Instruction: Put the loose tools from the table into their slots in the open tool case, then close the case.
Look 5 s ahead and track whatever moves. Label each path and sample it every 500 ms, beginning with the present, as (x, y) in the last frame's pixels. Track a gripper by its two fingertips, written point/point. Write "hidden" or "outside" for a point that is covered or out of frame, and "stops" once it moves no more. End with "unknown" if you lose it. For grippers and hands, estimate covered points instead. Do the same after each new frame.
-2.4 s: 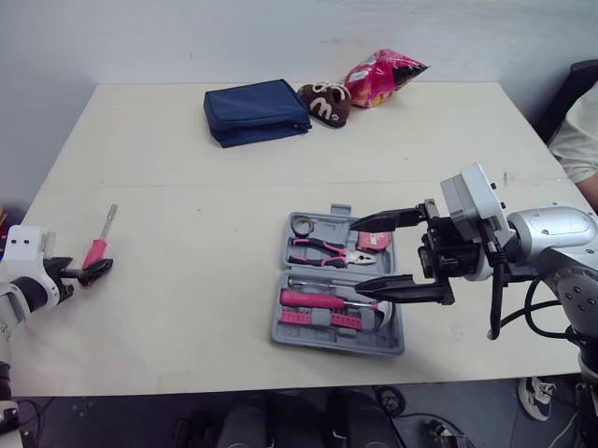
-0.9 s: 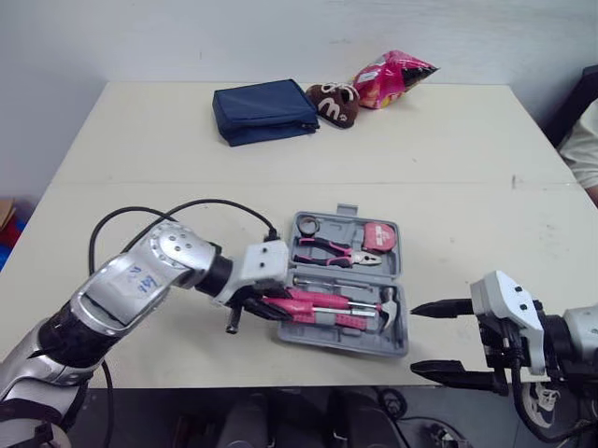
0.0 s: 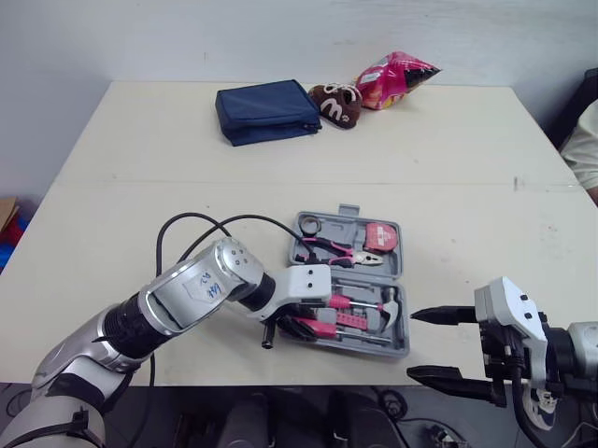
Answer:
pink-handled screwdriver: (335, 331) (337, 333) (337, 333) (337, 333) (337, 333) (337, 333) (339, 335) (340, 339) stops
left gripper: (317, 337)/(316, 319) (315, 340)/(318, 317) (318, 335)/(324, 318) (315, 323)/(315, 315) (286, 298)/(280, 280) (257, 274)/(245, 246) (265, 269)/(259, 249) (291, 278)/(295, 273) (277, 281)/(276, 273) (276, 270)/(270, 263) (295, 258)/(291, 260)
right gripper: (406, 372)/(410, 316) (402, 367)/(406, 312) (397, 363)/(402, 308) (400, 351)/(408, 300) (414, 328)/(428, 284) (428, 305)/(448, 269) (418, 290)/(429, 269) (396, 282)/(393, 279) (400, 281)/(401, 273) (394, 271)/(399, 262) (380, 259)/(383, 260)

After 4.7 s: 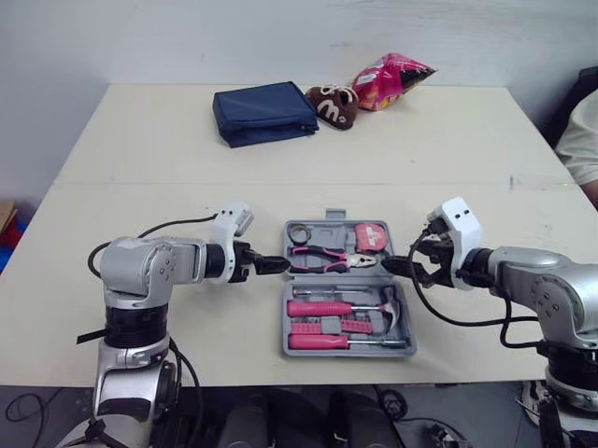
pink-handled screwdriver: (341, 343) (341, 343) (340, 330) (337, 319) (330, 309) (325, 301) hidden hidden hidden hidden hidden
grey plastic tool case: (346, 288) (346, 288) (344, 275) (341, 264) (338, 258) (333, 257) (328, 276) (323, 295) (323, 293) (324, 287) (326, 287)
left gripper: (291, 265)/(288, 263) (298, 254)/(292, 259) (292, 243)/(288, 247) (286, 234)/(283, 238) (280, 230)/(280, 234) (266, 230)/(267, 233) (223, 253)/(216, 245) (179, 275)/(166, 258) (255, 236)/(254, 233) (284, 259)/(283, 257) (297, 259)/(295, 256)
right gripper: (381, 263)/(384, 260) (378, 256)/(383, 259) (384, 244)/(388, 248) (387, 236)/(392, 238) (385, 232)/(392, 232) (386, 242)/(394, 236) (396, 303)/(405, 281) (406, 364)/(415, 326) (372, 344)/(374, 340) (373, 307)/(375, 304) (378, 307)/(379, 304)

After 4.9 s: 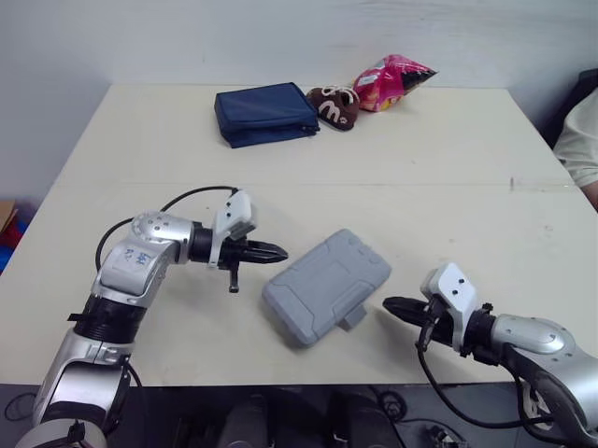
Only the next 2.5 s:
grey plastic tool case: (326, 287) (326, 287) (321, 286) (316, 284) (314, 280) (316, 279)
left gripper: (289, 256)/(287, 253) (328, 273)/(328, 271) (331, 275)/(331, 272) (333, 275)/(333, 272) (317, 276)/(317, 267) (270, 293)/(270, 258)
right gripper: (382, 304)/(384, 301) (359, 319)/(361, 316) (347, 317)/(349, 314) (337, 314)/(339, 312) (342, 315)/(345, 306) (381, 333)/(390, 300)

